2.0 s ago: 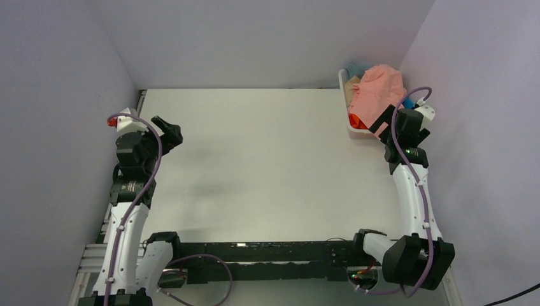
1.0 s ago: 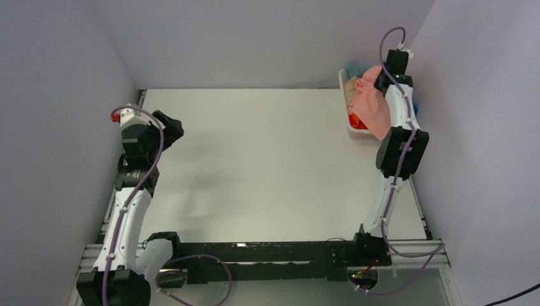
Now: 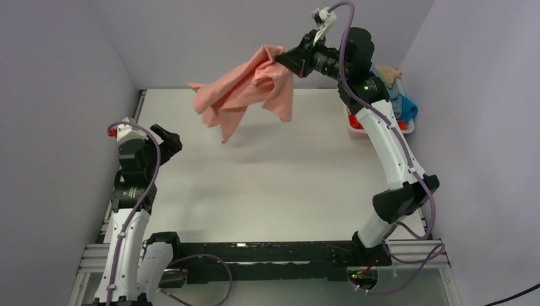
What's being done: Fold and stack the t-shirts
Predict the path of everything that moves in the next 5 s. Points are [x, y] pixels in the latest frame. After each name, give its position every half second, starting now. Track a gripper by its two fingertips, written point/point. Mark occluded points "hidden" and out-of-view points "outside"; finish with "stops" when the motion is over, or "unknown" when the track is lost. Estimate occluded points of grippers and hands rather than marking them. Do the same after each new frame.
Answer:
salmon pink t-shirt: [248, 90] [281, 150] [279, 149] [279, 149] [278, 149] [274, 147] [274, 129] [264, 113] [255, 149] [265, 182] [265, 175]
robot's left gripper: [156, 149]/[176, 135] [170, 170]/[190, 156] [213, 175]/[232, 168] [209, 161]/[227, 153] [221, 154]/[221, 154] [214, 144]/[214, 144] [190, 105]/[190, 105] [120, 82]/[120, 82] [127, 74]/[127, 74] [170, 155]/[193, 145] [200, 121]/[220, 114]
robot's right gripper: [278, 56]/[279, 56] [310, 128]/[333, 130] [328, 148]/[351, 154] [328, 152]/[349, 161] [325, 151]/[343, 158] [327, 145]/[327, 146] [352, 88]/[352, 88] [391, 46]/[391, 46] [368, 33]/[369, 33] [303, 112]/[324, 113] [294, 134]/[316, 135]

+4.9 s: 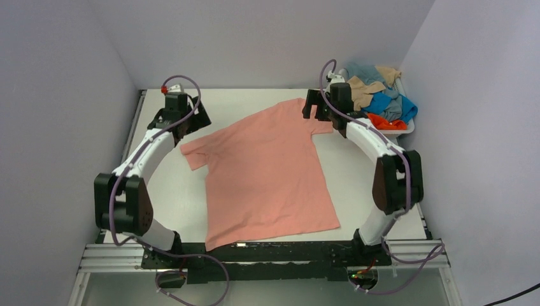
salmon pink t-shirt: [265, 175] [266, 174] [278, 158] [280, 155] [280, 155] [280, 155] [285, 155] [291, 156] stops
robot's left gripper: [186, 129]/[208, 120] [211, 145]/[229, 138] [211, 168]/[229, 159] [190, 165]/[210, 154] [182, 192]/[201, 177] [205, 174]/[205, 174] [242, 153]/[242, 153] [254, 180]/[276, 186] [243, 191]/[260, 191] [250, 193]/[262, 193] [252, 194]/[256, 194]
robot's right gripper: [302, 112]/[324, 113] [290, 175]/[311, 178] [284, 133]/[303, 138] [287, 143]/[308, 141] [295, 213]/[317, 207] [295, 214]/[317, 211] [306, 208]/[329, 211] stops

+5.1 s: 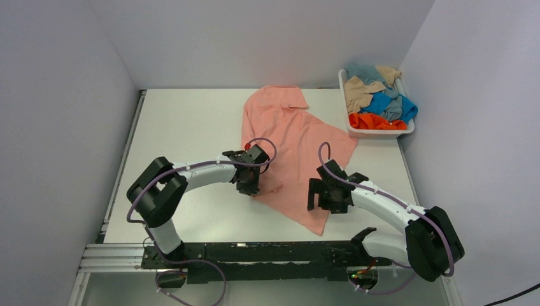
salmon pink t-shirt: [291, 156] [291, 156] [291, 156] [288, 157] [283, 159] [282, 160] [282, 160] [280, 155] [260, 126] [215, 134] [231, 171]
robot's left gripper: [251, 194]/[255, 194] [247, 191]/[250, 191] [242, 183]/[242, 183] [212, 172]/[212, 172] [180, 178]/[180, 178] [190, 192]/[190, 192] [194, 190]/[194, 190] [196, 184]/[196, 184] [168, 96]/[168, 96] [55, 70]/[55, 70] [76, 51]/[76, 51]
robot's right gripper: [309, 208]/[331, 211] [310, 208]/[332, 211] [310, 205]/[331, 206] [297, 205]/[318, 203] [314, 202]/[336, 206] [316, 196]/[340, 202] [315, 224]/[337, 231] [323, 210]/[324, 211] [340, 117]/[340, 117] [397, 75]/[398, 75] [378, 71]/[378, 71]

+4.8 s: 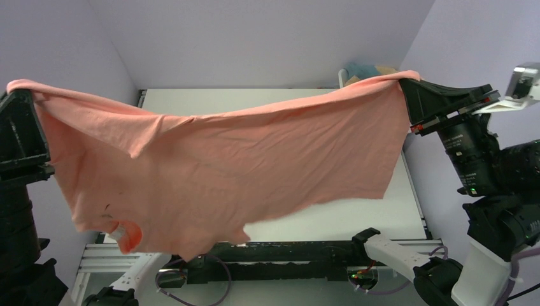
salmon pink t-shirt: [211, 165] [253, 177] [252, 170] [251, 169] [251, 171] [252, 175] [253, 177] [253, 177] [252, 174] [249, 159] [247, 150]
robot's left gripper: [23, 78]/[23, 78] [167, 62]/[167, 62] [198, 106]/[198, 106] [196, 104]/[196, 104] [195, 130]/[195, 130] [196, 153]/[196, 153] [198, 182]/[201, 180] [190, 162]/[209, 148] [191, 149]/[206, 134] [193, 129]/[207, 114] [186, 118]/[199, 104]
robot's right gripper: [402, 74]/[403, 73] [339, 91]/[340, 91] [311, 122]/[312, 122] [309, 112]/[309, 112] [314, 114]/[314, 114] [320, 113]/[321, 113] [321, 119]/[326, 117] [306, 119]/[327, 118] [297, 125]/[316, 126] [306, 116]/[324, 118] [304, 110]/[323, 109]

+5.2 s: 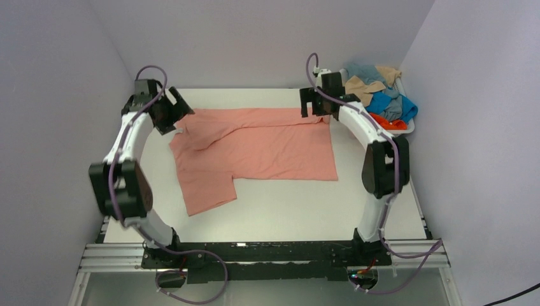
salmon pink t-shirt: [247, 150] [247, 150] [247, 150] [248, 148] [248, 148] [250, 145] [251, 140] [251, 132] [251, 131] [251, 130] [255, 134]
robot's left gripper: [177, 128]/[194, 113] [188, 211]/[208, 197] [192, 216]/[204, 207] [200, 202]/[200, 202] [201, 191]/[201, 191] [202, 175]/[202, 175] [197, 144]/[197, 144] [190, 114]/[190, 114] [186, 108]/[199, 101] [190, 117]/[206, 105] [209, 127]/[222, 113]
robot's right gripper: [302, 113]/[324, 110] [313, 160]/[336, 163] [316, 162]/[339, 166] [324, 171]/[346, 178] [326, 175]/[338, 180] [330, 174]/[331, 174] [327, 150]/[328, 150] [326, 132]/[326, 132] [321, 124]/[325, 126] [301, 119]/[322, 122] [287, 114]/[306, 116]

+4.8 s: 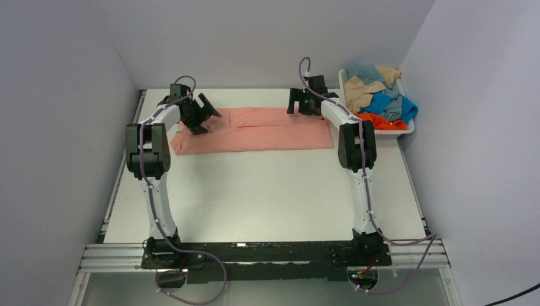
salmon pink t-shirt: [251, 130] [263, 142] [265, 149] [264, 150] [264, 150] [264, 150] [264, 150] [261, 155] [260, 142] [259, 131] [258, 127]
robot's left gripper: [208, 131]/[221, 117] [237, 104]/[246, 90] [268, 102]/[275, 88] [249, 89]/[263, 79] [223, 190]/[244, 185] [230, 210]/[244, 206] [238, 207]/[238, 207] [236, 213]/[236, 213] [241, 161]/[241, 161] [240, 128]/[240, 128] [237, 128]/[238, 127]
robot's right gripper: [288, 112]/[306, 114] [279, 163]/[298, 163] [261, 195]/[279, 190] [278, 183]/[299, 179] [284, 201]/[302, 202] [286, 210]/[298, 212] [289, 214]/[289, 214] [289, 217]/[289, 217] [283, 164]/[283, 164] [281, 135]/[281, 135] [280, 129]/[281, 129]

